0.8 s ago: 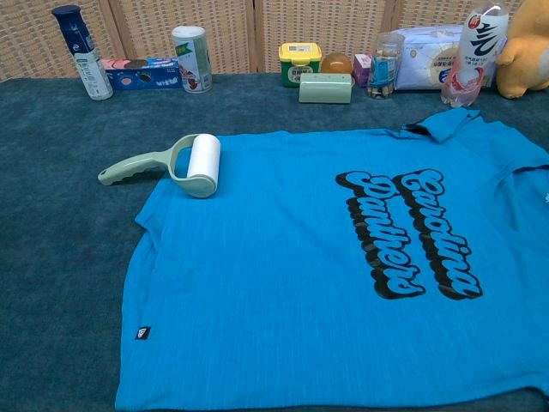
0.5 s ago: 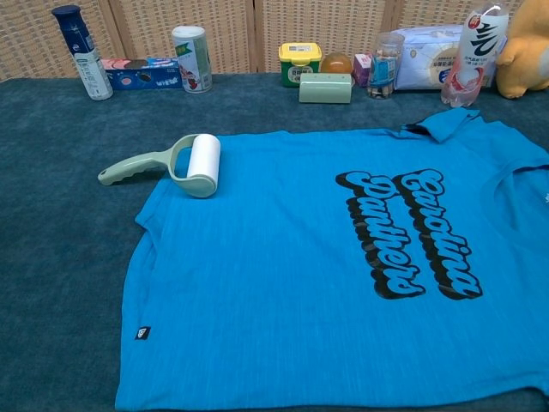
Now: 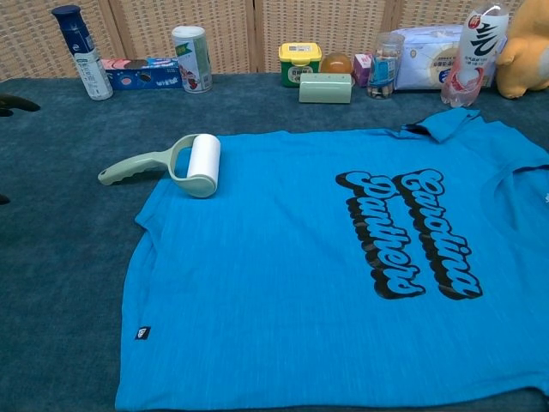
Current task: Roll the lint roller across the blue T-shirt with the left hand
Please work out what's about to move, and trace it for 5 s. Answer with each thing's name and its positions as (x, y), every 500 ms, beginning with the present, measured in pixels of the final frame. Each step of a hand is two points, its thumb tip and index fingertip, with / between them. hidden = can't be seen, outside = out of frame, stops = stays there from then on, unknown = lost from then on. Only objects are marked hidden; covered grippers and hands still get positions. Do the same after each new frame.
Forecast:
green lint roller with white roll: (172, 166) (172, 166) (172, 166) (171, 166) (175, 160) (184, 151) (181, 149) (177, 137) (162, 137) (173, 145) (191, 152)
left five-fingered robot hand: (9, 202)/(39, 108) (96, 181)/(130, 112) (121, 190)/(146, 138) (145, 196)/(160, 159) (160, 188)/(168, 154) (169, 161)/(175, 140) (165, 149)/(170, 137) (161, 138)/(161, 125) (146, 135)/(146, 121) (156, 141)/(158, 126) (174, 148)/(178, 132)

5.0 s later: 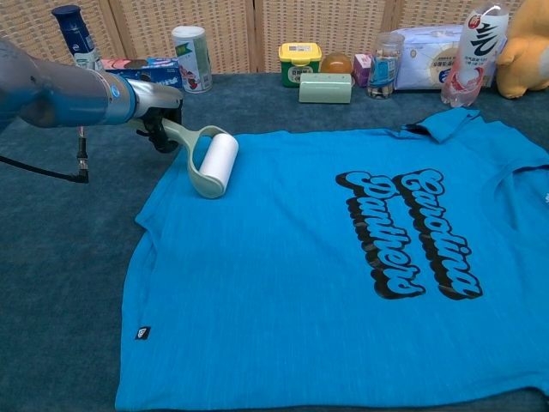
green lint roller with white roll: (191, 152) (218, 155) (244, 157) (274, 161) (298, 164) (323, 170) (331, 173) (287, 163) (229, 153) (190, 150) (166, 157)
left five-fingered robot hand: (174, 148)/(178, 132) (198, 154)/(202, 137) (224, 157)/(228, 140) (252, 161)/(256, 142) (275, 165)/(280, 147) (298, 168)/(304, 149) (306, 171)/(312, 152) (263, 162)/(269, 143) (208, 152)/(213, 135) (170, 147)/(174, 131) (147, 173)/(167, 118)

